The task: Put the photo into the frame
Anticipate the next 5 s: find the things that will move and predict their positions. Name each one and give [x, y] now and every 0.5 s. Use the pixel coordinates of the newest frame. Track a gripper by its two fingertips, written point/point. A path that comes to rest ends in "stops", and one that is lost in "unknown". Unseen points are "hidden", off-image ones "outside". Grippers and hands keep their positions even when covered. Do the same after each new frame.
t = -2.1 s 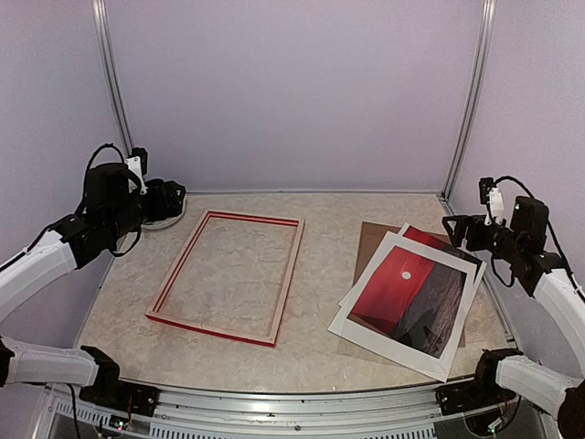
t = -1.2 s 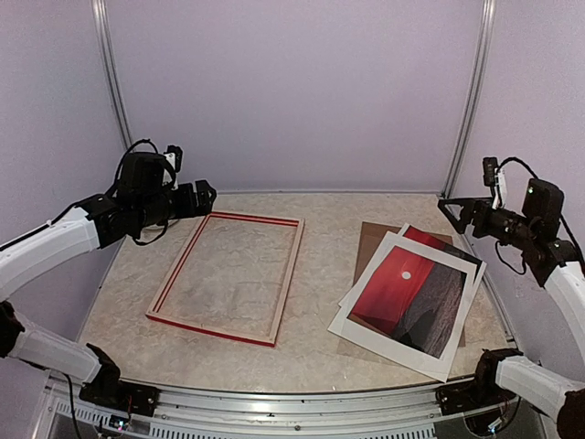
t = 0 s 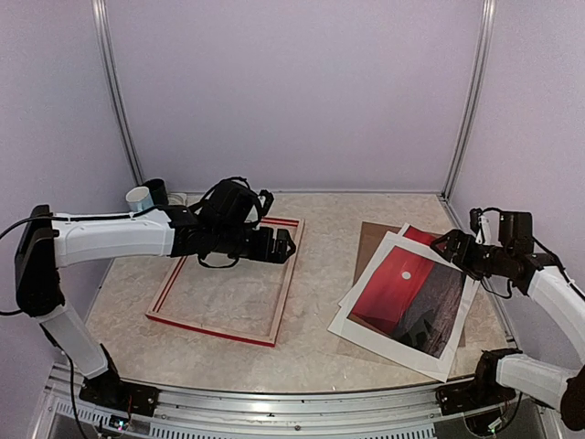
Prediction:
robot's left gripper: [261, 246]/[295, 249] [273, 253]/[306, 254] [292, 283]/[322, 283] [309, 294]/[338, 295] [305, 328]/[335, 329] [325, 345]/[355, 347] [328, 355]/[359, 355] [332, 355]/[361, 353] [333, 355]/[362, 348] [331, 355]/[361, 343] [337, 355]/[366, 341]
robot's right gripper: [432, 244]/[453, 259] [437, 244]/[459, 259] [436, 261]/[460, 279] [446, 265]/[471, 287] [447, 273]/[472, 295] [445, 272]/[470, 292] [439, 276]/[464, 295] [426, 279]/[451, 295] [420, 282]/[445, 296] stops

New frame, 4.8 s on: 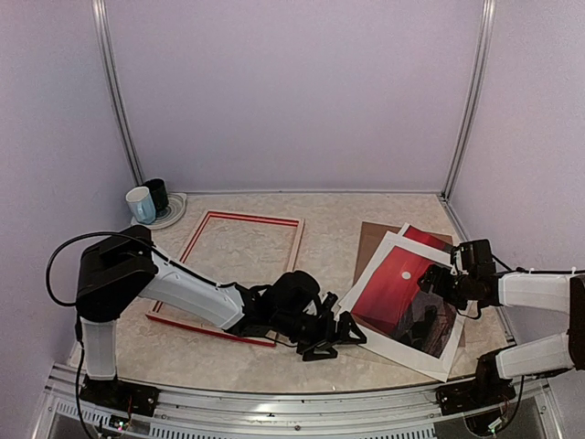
white mat border: [409, 300] [409, 300] [408, 299] [407, 299] [400, 296] [383, 290] stops
clear plastic sheet: [402, 305] [402, 305] [402, 303] [400, 303] [392, 299] [375, 291] [359, 287] [328, 289] [277, 281] [246, 277] [235, 273]
robot's left gripper: [336, 355]/[365, 342] [340, 350]/[364, 338] [350, 342]/[360, 336] [351, 342]/[351, 342] [346, 338]/[347, 338] [343, 312]/[343, 312] [329, 302]/[329, 302] [295, 307]/[295, 307] [257, 307]/[257, 307] [227, 315]/[228, 315] [213, 311]/[214, 311]
robot's right gripper: [418, 281]/[444, 294] [418, 281]/[444, 294] [417, 280]/[443, 293] [417, 280]/[443, 293] [422, 264]/[448, 279] [426, 262]/[452, 278] [424, 266]/[449, 282] [421, 267]/[445, 283] [406, 274]/[429, 289] [365, 274]/[391, 286] [331, 261]/[356, 272]

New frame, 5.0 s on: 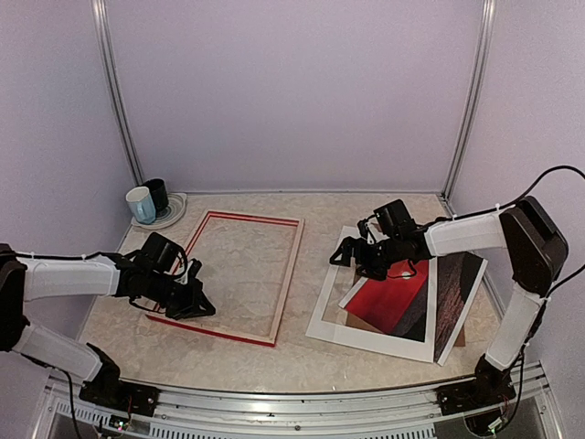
robot's left gripper: [213, 311]/[214, 311] [205, 303]/[207, 302] [199, 303]/[200, 303] [189, 309]/[198, 305] [178, 299]/[201, 290] [166, 275]/[190, 263] [157, 271]/[179, 258] [163, 273]/[181, 261] [168, 278]/[183, 268] [172, 279]/[184, 270] [175, 280]/[186, 272]
robot's right gripper: [331, 261]/[356, 272] [324, 256]/[349, 270] [314, 255]/[338, 271] [306, 252]/[330, 269] [303, 253]/[327, 270] [299, 252]/[322, 269] [300, 255]/[319, 270] [303, 257]/[316, 271] [296, 252]/[306, 267] [291, 256]/[303, 272] [289, 257]/[301, 272]

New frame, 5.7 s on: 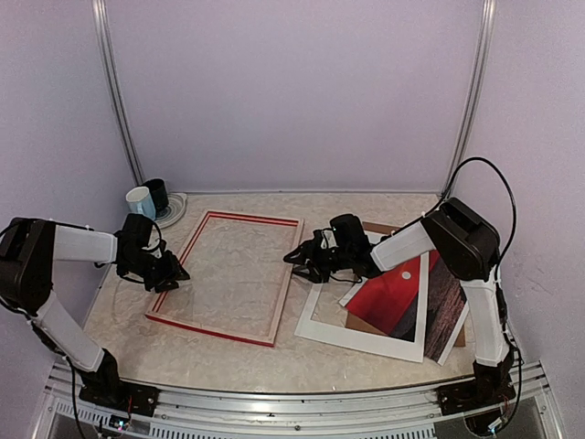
red wooden picture frame: [232, 273] [231, 272] [230, 272] [229, 272] [229, 272] [233, 270] [239, 268] [240, 268] [241, 269] [240, 266] [236, 258]
clear plastic sheet: [235, 273] [234, 272] [233, 271] [231, 262] [229, 248] [233, 238] [239, 229] [241, 226] [244, 224] [251, 219] [254, 215]
robot's left gripper: [178, 285]/[189, 277] [178, 285]/[189, 277] [173, 280]/[184, 270] [167, 264]/[178, 254] [164, 264]/[174, 256] [165, 267]/[174, 261] [177, 267]/[183, 263] [176, 269]/[185, 264] [172, 270]/[185, 265] [177, 271]/[188, 267] [177, 269]/[181, 268]
robot's right gripper: [285, 260]/[293, 271] [288, 265]/[289, 267] [287, 265]/[287, 265] [281, 251]/[281, 251] [279, 229]/[279, 229] [282, 212]/[282, 212] [292, 205]/[292, 205] [294, 202]/[294, 202] [294, 199]/[294, 199] [304, 193]/[304, 193] [306, 190]/[306, 190]

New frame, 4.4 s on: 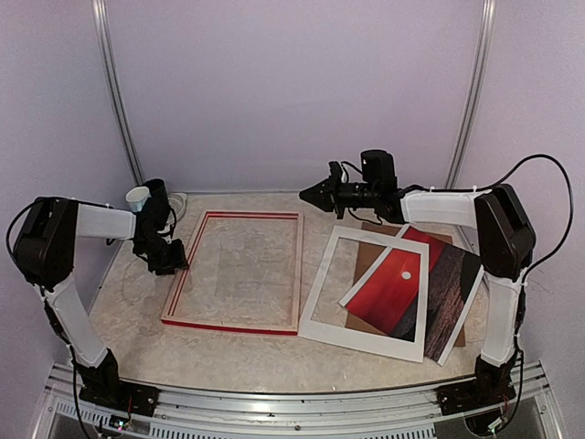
red wooden picture frame: [241, 269] [237, 259] [235, 260] [236, 259] [244, 260] [258, 272] [261, 278] [257, 279] [251, 279] stops
white mat border: [369, 289] [369, 289] [369, 289] [369, 289] [371, 290] [377, 292] [382, 293] stops
clear plastic sheet: [250, 220] [253, 215] [258, 212] [276, 192] [296, 166] [294, 166] [291, 176] [279, 193] [262, 213] [250, 212] [242, 216]
robot's left gripper: [175, 271]/[188, 267] [178, 269]/[182, 269] [177, 267]/[181, 266] [174, 263]/[179, 263] [178, 249]/[183, 250] [199, 259]/[204, 261] [199, 273]/[204, 274] [190, 279]/[197, 279] [178, 271]/[200, 268] [154, 258]/[183, 247] [147, 258]/[175, 244]
robot's right gripper: [302, 195]/[302, 195] [306, 190]/[306, 190] [308, 188]/[308, 188] [322, 172]/[322, 172] [338, 162]/[338, 162] [339, 164]/[339, 164] [339, 171]/[339, 171] [322, 185]/[322, 185] [311, 198]/[311, 198] [292, 187]/[292, 187] [282, 191]/[282, 191]

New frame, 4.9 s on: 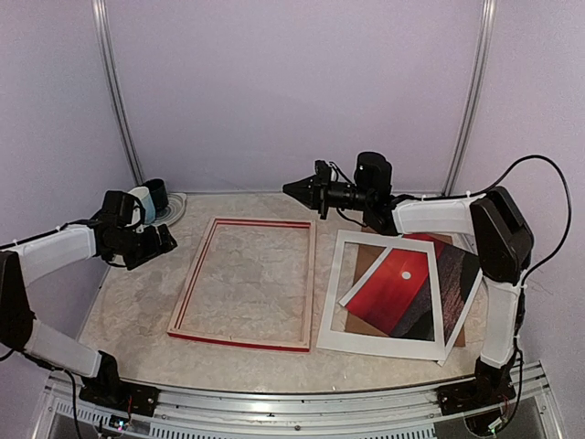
clear plastic sheet: [242, 213] [238, 234] [235, 232] [234, 237] [244, 270] [247, 273] [249, 274] stops
robot's left gripper: [148, 257]/[175, 244] [145, 259]/[172, 245] [145, 260]/[172, 246] [137, 259]/[164, 243] [130, 258]/[157, 241] [133, 260]/[159, 243] stops
robot's right gripper: [284, 189]/[284, 189] [274, 210]/[274, 210] [269, 211]/[269, 211] [262, 209]/[262, 209] [267, 248]/[267, 248] [272, 252]/[272, 252] [277, 251]/[277, 251] [279, 250]/[279, 250] stops

